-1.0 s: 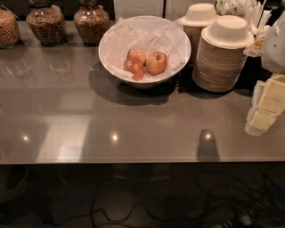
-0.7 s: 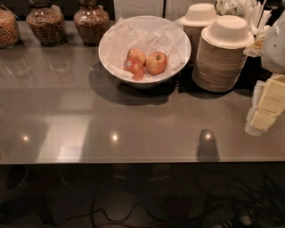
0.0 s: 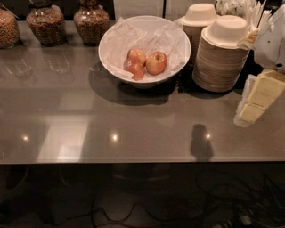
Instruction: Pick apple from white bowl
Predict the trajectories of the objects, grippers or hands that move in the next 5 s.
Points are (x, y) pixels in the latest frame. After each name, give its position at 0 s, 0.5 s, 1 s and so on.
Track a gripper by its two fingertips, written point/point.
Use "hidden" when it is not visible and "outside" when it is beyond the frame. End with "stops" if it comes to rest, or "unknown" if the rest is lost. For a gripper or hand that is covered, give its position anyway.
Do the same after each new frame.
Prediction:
robot gripper: (241, 124)/(238, 45) (207, 99)/(213, 22) (181, 80)/(185, 8) (173, 73)/(177, 4) (167, 70)/(170, 2) (161, 67)/(161, 3) (158, 69)/(157, 11) (158, 73)/(155, 24) (158, 77)/(152, 36) (158, 77)/(153, 47) (158, 75)/(154, 48)

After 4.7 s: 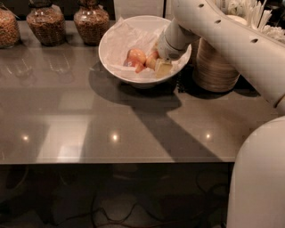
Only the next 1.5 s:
red-yellow apple: (156, 62) (156, 59) (156, 57) (156, 55)
robot gripper: (159, 77)/(154, 50) (158, 74)/(154, 47) (158, 70)/(154, 45) (158, 68)/(155, 43)

